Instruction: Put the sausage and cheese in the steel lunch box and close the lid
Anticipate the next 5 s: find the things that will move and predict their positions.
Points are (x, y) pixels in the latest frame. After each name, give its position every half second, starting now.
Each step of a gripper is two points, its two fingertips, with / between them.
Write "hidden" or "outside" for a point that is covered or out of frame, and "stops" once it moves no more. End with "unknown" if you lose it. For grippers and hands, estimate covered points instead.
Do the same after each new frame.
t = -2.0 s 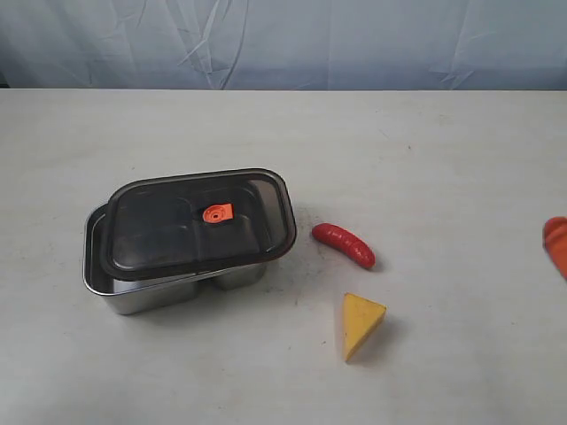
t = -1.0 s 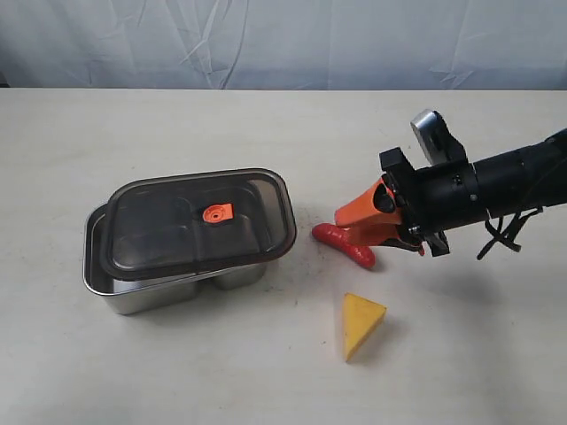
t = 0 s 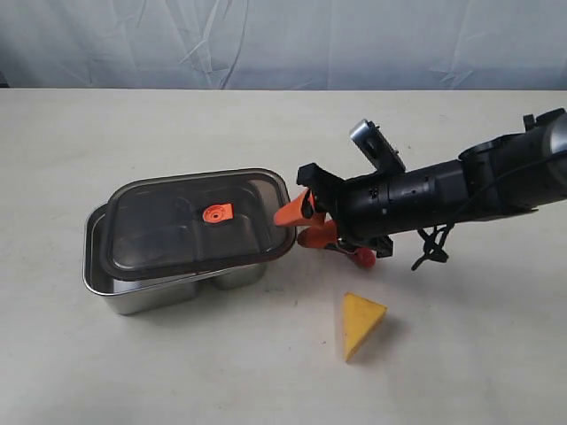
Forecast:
dark lid with orange seal: (198, 223) (198, 223) (173, 216) (227, 145) (281, 74) (404, 155) (521, 261) (502, 289) stops
red sausage: (345, 243) (345, 243) (345, 243) (345, 243) (345, 243) (345, 243) (345, 243) (345, 243) (345, 243) (341, 237) (321, 202)
robot's right gripper: (277, 216)/(301, 237) (275, 228)/(294, 244) (256, 222)/(259, 226) (245, 169)/(248, 172) (337, 84)/(343, 84) outside (497, 300)/(497, 299) (418, 335)/(465, 319) (368, 228)/(409, 217) (345, 254)/(378, 235) (350, 255)/(371, 244)

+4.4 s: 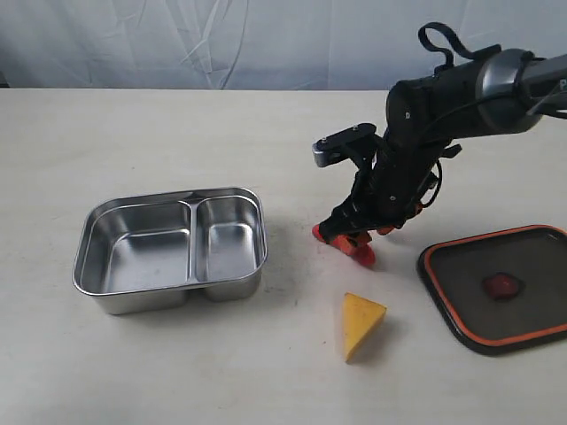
red sausage: (345, 243) (325, 209) (252, 196) (155, 223) (143, 246) (138, 246) (137, 247) (144, 257) (156, 272) stops
robot's right gripper: (347, 250)/(381, 231) (355, 263)/(376, 251) (240, 200)/(264, 185) (152, 256)/(175, 236) (150, 267)/(172, 248) (145, 268)/(167, 249) (144, 268)/(167, 249) (134, 275)/(172, 247) (187, 206)/(229, 175) (343, 304)/(386, 272) (324, 312)/(366, 276)

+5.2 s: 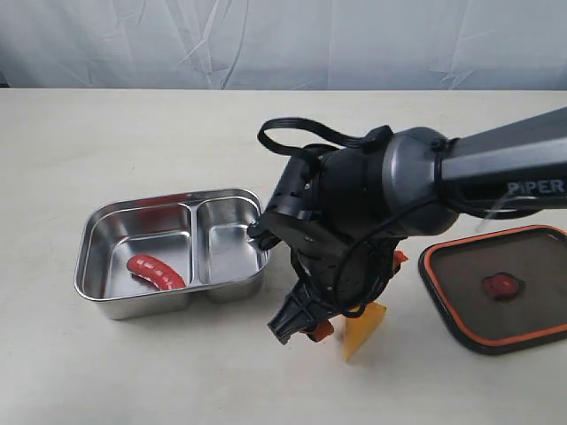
yellow cheese wedge: (361, 324) (374, 340) (384, 359) stops
robot's right gripper: (327, 325)/(372, 284) (346, 325)/(372, 303) (370, 321)/(371, 320) (378, 279)/(378, 279) (371, 315)/(413, 284) (311, 372)/(401, 334) (314, 390)/(395, 335) (331, 386)/(413, 332) (345, 405)/(422, 350) (332, 396)/(408, 342) (336, 399)/(412, 345)

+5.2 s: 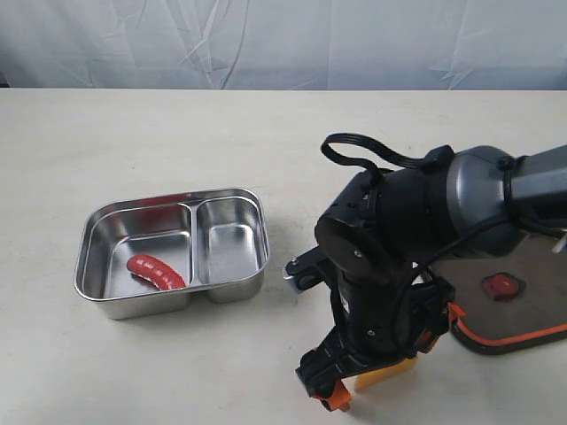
yellow cheese wedge: (384, 359) (384, 359) (349, 344) (349, 344) (349, 344) (349, 344) (334, 338) (312, 329) stops
robot's right gripper: (344, 405)/(421, 349) (354, 409)/(426, 355) (382, 382)/(383, 381) (372, 406)/(427, 362) (319, 382)/(391, 328) (323, 391)/(393, 336) (345, 379)/(356, 371) (371, 373)/(377, 367) (372, 375)/(400, 343) (359, 379)/(406, 323) (301, 337)/(359, 277)

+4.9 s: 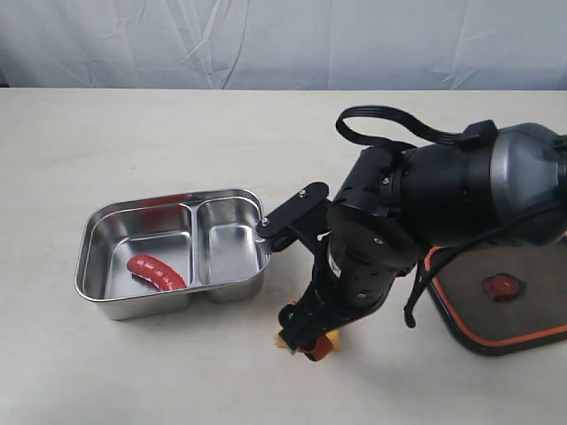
dark lid with orange seal: (502, 289) (502, 289) (502, 289) (502, 289) (502, 289) (502, 289) (502, 289) (502, 289) (502, 289) (509, 287) (524, 294)
yellow cheese wedge: (312, 328) (308, 329) (299, 329) (284, 303) (209, 227) (228, 241) stops
robot's right gripper: (316, 342)/(375, 283) (282, 344)/(323, 271) (292, 352)/(314, 307) (280, 320)/(310, 278) (201, 246)/(236, 215) (227, 250)/(275, 218) (441, 243)/(442, 242) (444, 365)/(487, 327) (464, 352)/(507, 322) (475, 353)/(511, 333) (493, 336)/(493, 336)

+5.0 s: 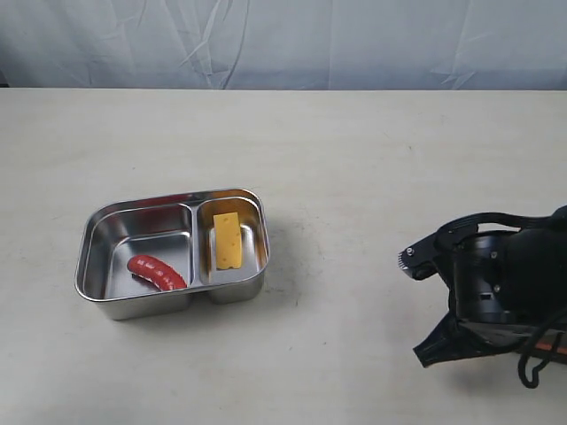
dark lid with orange seal: (524, 294) (528, 301) (528, 301) (530, 302) (530, 302) (530, 302) (507, 287) (472, 233) (465, 238) (443, 241) (429, 246)
robot's right gripper: (493, 336)/(493, 336) (473, 291)/(473, 291) (470, 312)/(481, 308) (460, 332)/(485, 325) (460, 336)/(483, 329) (458, 330)/(472, 325) (435, 277)/(437, 277) (438, 202)/(440, 202) (439, 204)/(441, 204) (432, 201)/(434, 201) (407, 199)/(408, 199)

